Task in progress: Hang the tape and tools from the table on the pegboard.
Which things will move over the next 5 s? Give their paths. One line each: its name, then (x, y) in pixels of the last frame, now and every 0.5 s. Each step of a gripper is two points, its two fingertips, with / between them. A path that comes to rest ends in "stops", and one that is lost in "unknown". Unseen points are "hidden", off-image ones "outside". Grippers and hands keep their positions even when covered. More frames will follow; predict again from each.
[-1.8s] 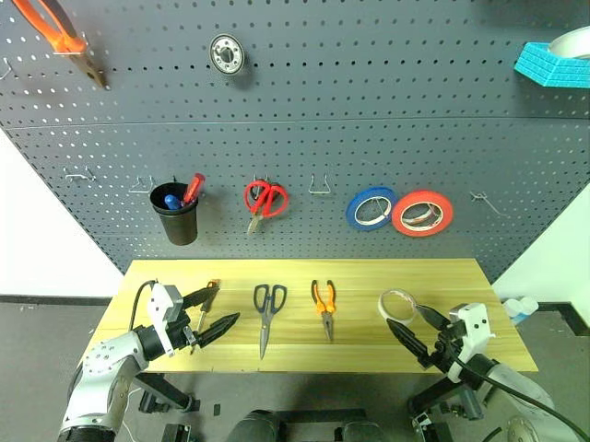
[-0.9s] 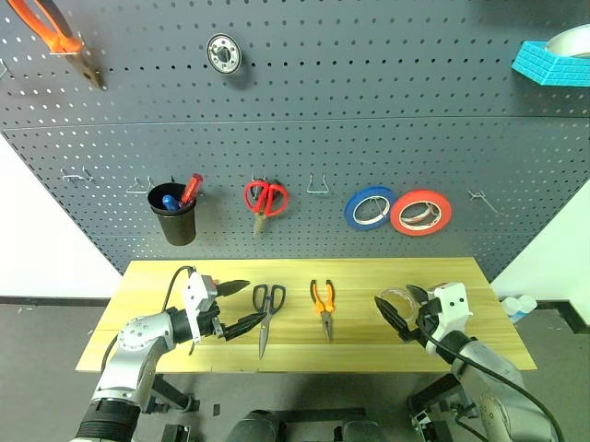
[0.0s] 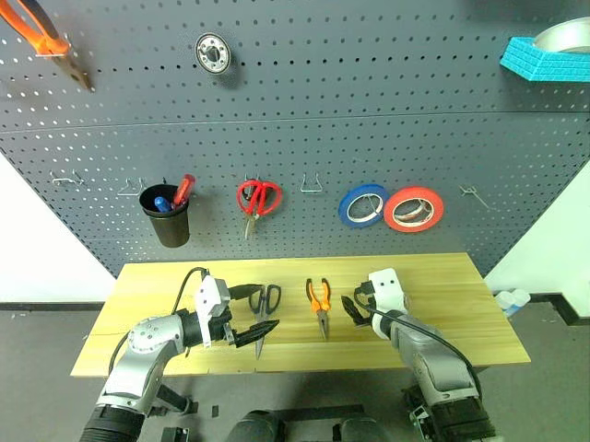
white tape roll: (392, 304) (394, 292) (396, 287) (395, 286) (395, 285) hidden hidden (420, 266) (454, 249) (493, 228) (501, 213)
small orange and black pliers: (320, 307) (321, 294) (320, 287) (320, 286) (320, 285) (320, 285) (320, 289) (319, 298) (319, 302) stops
left gripper: (263, 286)/(279, 320) (263, 304)/(283, 341) (262, 309)/(284, 347) (258, 307)/(281, 344) (256, 304)/(279, 340) (256, 296)/(279, 331) (259, 279)/(280, 314) (264, 263)/(283, 296) (265, 256)/(284, 288) stops
right gripper: (341, 296)/(378, 285) (353, 296)/(393, 285) (362, 293)/(403, 282) (365, 291)/(404, 280) (370, 288)/(403, 279) (381, 284)/(392, 280) (389, 281)/(398, 278) (401, 277)/(409, 273) (436, 258)/(445, 255) (472, 239)/(480, 236) (478, 224)/(486, 222)

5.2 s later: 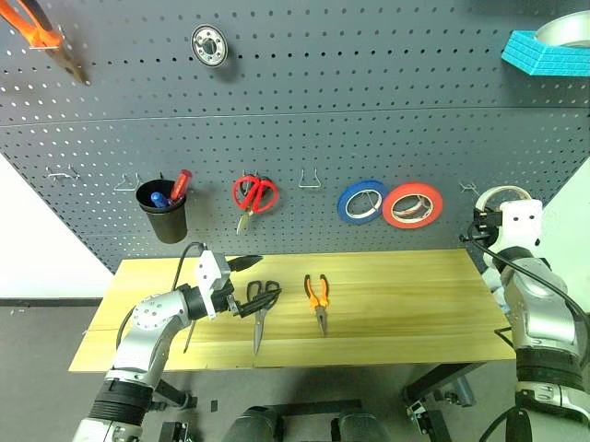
white tape roll: (503, 205) (480, 207) (476, 206) (472, 206) (475, 206) (479, 207) (478, 206) (478, 207) (482, 208) (495, 202) (500, 195)
small orange and black pliers: (318, 303) (319, 303) (318, 303) (319, 303) (319, 303) (320, 303) (319, 303) (319, 303) (322, 302) (323, 297) (323, 291)
left gripper: (263, 257)/(281, 290) (261, 261)/(279, 295) (259, 262)/(277, 296) (257, 262)/(276, 297) (257, 262)/(276, 297) (256, 262)/(276, 296) (252, 272)/(271, 306) (247, 274)/(265, 308) (241, 280)/(262, 312) (230, 288)/(256, 318) (221, 295)/(249, 323)
right gripper: (479, 216)/(488, 215) (457, 215)/(466, 214) (452, 214)/(461, 212) (447, 214)/(457, 212) (431, 215)/(473, 209) (423, 218)/(468, 211) (417, 237)/(458, 227) (388, 250)/(427, 239) (357, 260)/(393, 247) (341, 271)/(377, 258) (329, 283)/(365, 271)

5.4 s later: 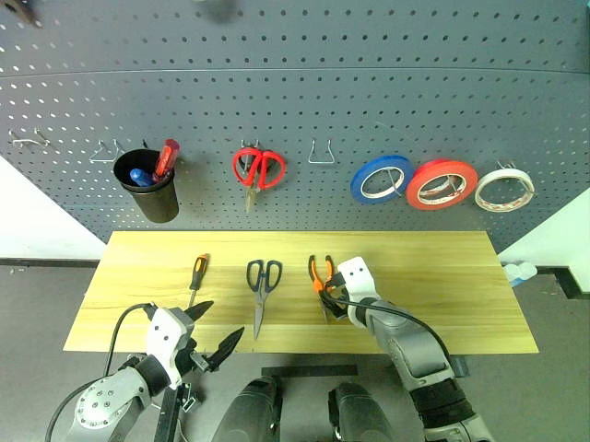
white tape roll: (504, 190) (499, 183) (505, 179) (509, 177) (513, 175) (513, 174) (519, 170) (527, 164) stops
small orange and black pliers: (323, 286) (318, 282) (317, 280) (317, 279) (316, 278) (316, 278) (316, 275) (316, 271) (315, 268) stops
left gripper: (214, 301)/(244, 327) (214, 303)/(246, 328) (216, 305)/(248, 330) (217, 307)/(249, 331) (218, 308)/(250, 333) (219, 311)/(251, 336) (220, 319)/(253, 347) (219, 328)/(254, 356) (217, 330)/(253, 357) (219, 327)/(253, 356) (222, 312)/(255, 340)
right gripper: (319, 293)/(355, 282) (306, 290)/(342, 280) (293, 285)/(335, 276) (297, 280)/(339, 272) (303, 274)/(346, 268) (300, 278)/(343, 271) (300, 278)/(341, 272) (301, 277)/(340, 272) (307, 278)/(327, 275) stops

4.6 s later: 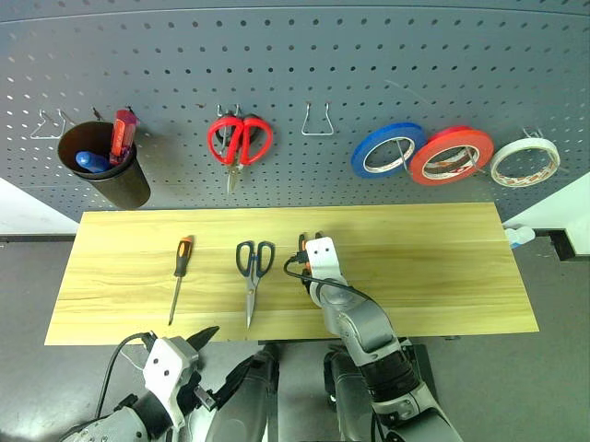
white tape roll: (525, 162) (527, 163) (516, 166) (499, 170) (489, 176) (482, 180) (475, 185) (471, 188) (468, 188) (462, 188) (462, 188)
small orange and black pliers: (313, 267) (316, 265) (321, 264) (327, 255) (336, 242) (339, 210) (317, 175) (310, 156) (308, 128) (296, 91) (292, 64)
left gripper: (219, 327)/(254, 355) (223, 308)/(255, 336) (226, 291)/(256, 318) (228, 283)/(256, 310) (229, 279)/(256, 306) (230, 270)/(257, 298) (230, 251)/(259, 279) (211, 227)/(247, 250) (194, 211)/(234, 229) (188, 207)/(230, 226) (183, 221)/(223, 235)
right gripper: (308, 278)/(324, 275) (310, 275)/(326, 272) (314, 272)/(330, 269) (320, 262)/(336, 258) (326, 251)/(345, 247) (324, 222)/(350, 215) (301, 192)/(330, 182) (295, 173)/(323, 162) (293, 147)/(322, 135) (277, 112)/(310, 101) (273, 87)/(306, 76)

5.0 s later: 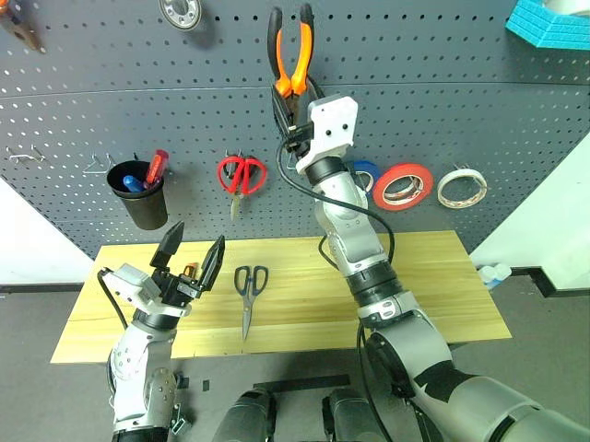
white tape roll: (462, 188) (464, 187) (473, 181) (483, 178) (486, 178) (484, 177) (481, 177) (482, 177) (484, 177) (486, 177) (482, 181)
small orange and black pliers: (292, 64) (314, 80) (295, 74) (289, 79) (297, 78) (302, 91) (307, 103) (307, 118) (308, 129) (308, 139) (317, 143)
left gripper: (183, 221)/(223, 235) (183, 222)/(223, 239) (182, 227)/(223, 243) (180, 232)/(222, 249) (189, 228)/(229, 244) (191, 228)/(230, 244) (192, 228)/(231, 245) (193, 228)/(232, 245) (195, 227)/(234, 244) (196, 227)/(235, 243) (202, 220)/(239, 237)
right gripper: (273, 87)/(306, 76) (297, 95)/(328, 90) (278, 85)/(312, 84) (272, 92)/(304, 89) (279, 93)/(312, 88) (285, 104)/(316, 100) (291, 114)/(321, 111) (289, 120)/(327, 114) (288, 124)/(331, 115) (288, 128)/(336, 117) (300, 137)/(348, 127)

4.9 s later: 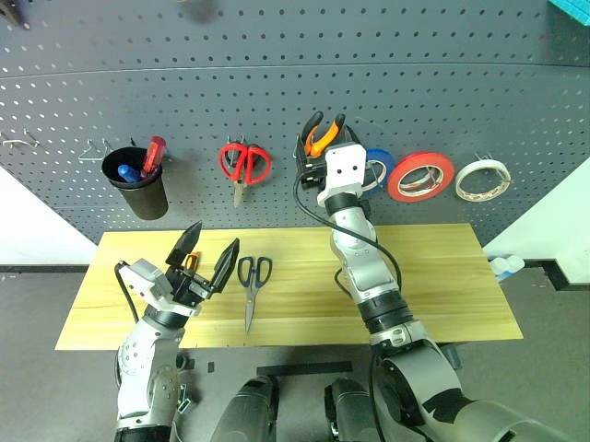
white tape roll: (483, 180) (478, 182) (476, 187) (474, 189) stops
small orange and black pliers: (316, 142) (321, 150) (323, 154) (324, 155) (321, 156) stops
left gripper: (201, 221)/(239, 238) (206, 217)/(242, 234) (206, 216)/(243, 234) (209, 216)/(246, 235) (209, 218)/(245, 236) (209, 219)/(245, 236) (208, 221)/(244, 239) (203, 258)/(239, 273) (202, 276)/(238, 285) (201, 293)/(238, 298) (204, 308)/(241, 308)
right gripper: (298, 135)/(347, 125) (307, 146)/(355, 134) (310, 151)/(358, 139) (313, 154)/(360, 141) (307, 161)/(353, 147) (300, 165)/(343, 148) (303, 177)/(346, 159) (330, 225)/(367, 203) (331, 232)/(367, 210) (331, 240)/(367, 217) (332, 246)/(367, 223)

